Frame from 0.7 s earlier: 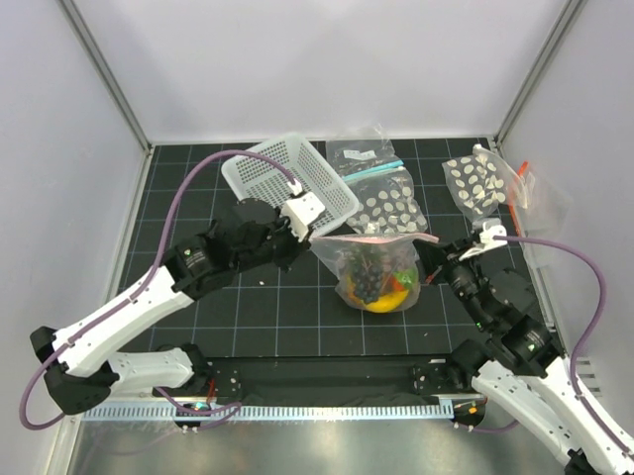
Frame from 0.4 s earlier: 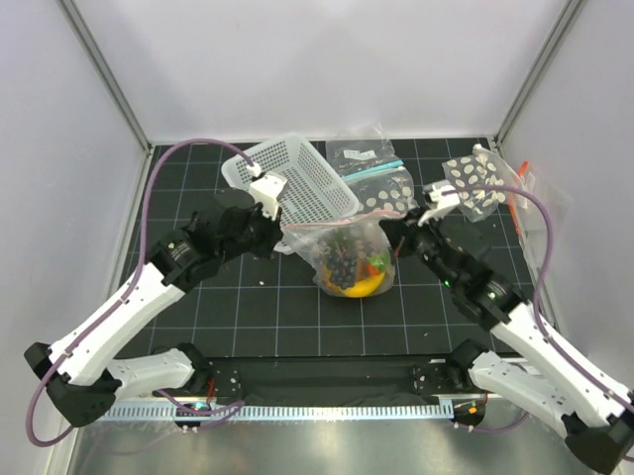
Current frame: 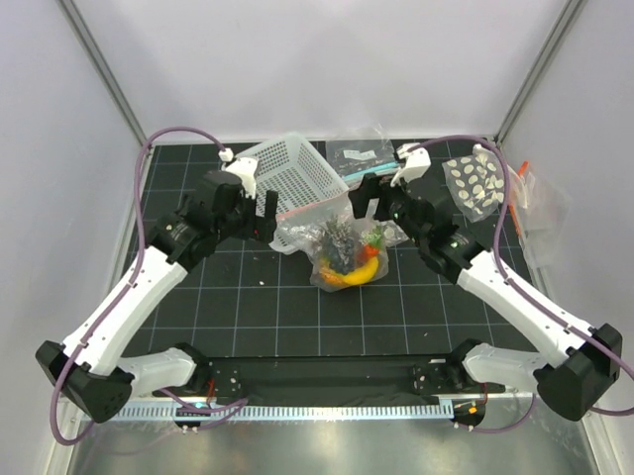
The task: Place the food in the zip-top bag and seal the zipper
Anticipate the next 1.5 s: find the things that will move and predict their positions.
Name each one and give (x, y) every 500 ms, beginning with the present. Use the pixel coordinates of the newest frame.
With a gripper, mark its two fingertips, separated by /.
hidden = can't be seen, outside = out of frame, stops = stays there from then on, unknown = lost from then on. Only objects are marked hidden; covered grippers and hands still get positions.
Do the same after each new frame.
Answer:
clear zip-top bag with pink zipper and toy food: (339, 244) (360, 279) (365, 348) (365, 348)
robot's left gripper: (239, 216)/(275, 224) (235, 212)/(272, 219) (226, 242)/(262, 249) (222, 253)/(257, 260)
robot's right gripper: (352, 193)/(384, 188) (390, 207)/(422, 200) (411, 236)/(447, 234) (421, 239)/(458, 240)

